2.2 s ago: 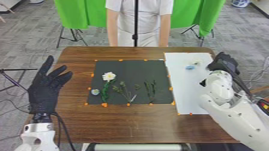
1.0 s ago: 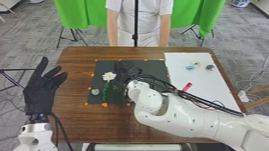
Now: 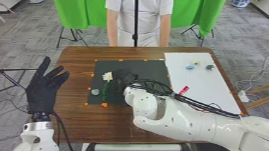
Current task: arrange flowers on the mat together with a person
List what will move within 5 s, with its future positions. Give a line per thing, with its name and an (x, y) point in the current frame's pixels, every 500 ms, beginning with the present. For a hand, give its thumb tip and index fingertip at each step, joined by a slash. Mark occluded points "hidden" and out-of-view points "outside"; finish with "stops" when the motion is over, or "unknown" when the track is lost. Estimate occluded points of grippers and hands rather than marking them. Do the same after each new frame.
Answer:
bright blue flower: (190, 68) (190, 68) (190, 68) hidden (190, 68) (190, 68) (190, 68) hidden hidden hidden (131, 84)
left robot hand: (39, 74)/(48, 57) (36, 79)/(45, 62) (34, 84)/(42, 66) (34, 86)/(42, 69) (34, 86)/(43, 70) (35, 87)/(44, 69) (37, 88)/(46, 70) (37, 88)/(47, 71) (38, 88)/(48, 71) (40, 88)/(50, 71) (41, 87)/(52, 70)
right robot hand: (119, 86)/(114, 81) (123, 76)/(116, 63) (143, 62)/(132, 47) (199, 50)/(181, 46) (210, 63)/(193, 59) (208, 66)/(192, 62) (206, 71)/(190, 67) (206, 74)/(190, 70) (204, 74)/(189, 71) (202, 74)/(188, 70) (200, 74)/(187, 70)
human hand on the left: outside outside outside outside outside (115, 43)/(113, 47) (148, 48)/(152, 53) (183, 62)/(184, 66) (169, 56)/(169, 60) (143, 45)/(143, 49) (118, 34)/(116, 38)

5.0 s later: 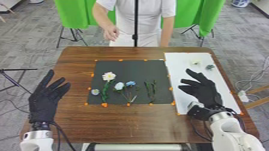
left robot hand: (41, 87)/(52, 70) (42, 86)/(52, 69) (43, 84)/(53, 68) (44, 82)/(54, 65) (45, 80)/(55, 63) (45, 80)/(55, 63) (44, 80)/(54, 63) (44, 80)/(54, 63) (44, 79)/(54, 62) (46, 77)/(57, 60) (48, 75)/(59, 59)
right robot hand: (200, 74)/(187, 70) (209, 70)/(198, 65) (217, 65)/(209, 60) (213, 68)/(206, 64) (209, 70)/(203, 68) (205, 65)/(200, 63) (202, 59)/(197, 55) (202, 58)/(197, 54) (208, 65)/(203, 61) (211, 69)/(207, 66) (211, 70)/(207, 67)

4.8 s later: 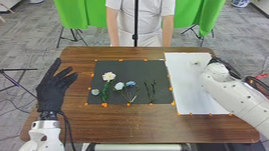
left robot hand: (48, 75)/(59, 59) (48, 75)/(58, 59) (47, 77)/(58, 60) (46, 78)/(57, 60) (46, 78)/(57, 60) (46, 78)/(57, 60) (45, 78)/(56, 60) (42, 78)/(52, 61) (40, 81)/(51, 64) (43, 82)/(54, 65) (44, 83)/(54, 65)
right robot hand: (211, 70)/(208, 66) (210, 71)/(205, 68) (180, 67)/(176, 64) (156, 66)/(152, 62) (154, 71)/(150, 67) (152, 76)/(148, 72) (152, 77)/(147, 71) (157, 63)/(153, 48) (200, 47)/(183, 46) (199, 64)/(182, 60) (198, 68)/(181, 64)
human hand on the left: outside outside outside outside outside outside outside outside outside (161, 37)/(162, 42) (187, 49)/(190, 54)

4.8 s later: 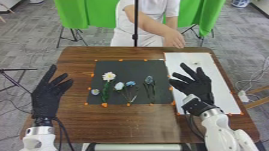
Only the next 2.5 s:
cream white flower: (195, 62) (195, 62) (166, 83) stops
left robot hand: (44, 82)/(54, 65) (44, 83)/(54, 66) (45, 86)/(55, 70) stops
right robot hand: (199, 68)/(182, 64) (196, 68)/(179, 64) (195, 71)/(180, 67) (196, 72)/(182, 67) stops
human hand on the left: (182, 41)/(184, 47) (195, 62)/(199, 64) (167, 81)/(167, 86) (147, 67)/(146, 72) (127, 54)/(125, 58) (115, 46)/(112, 49)

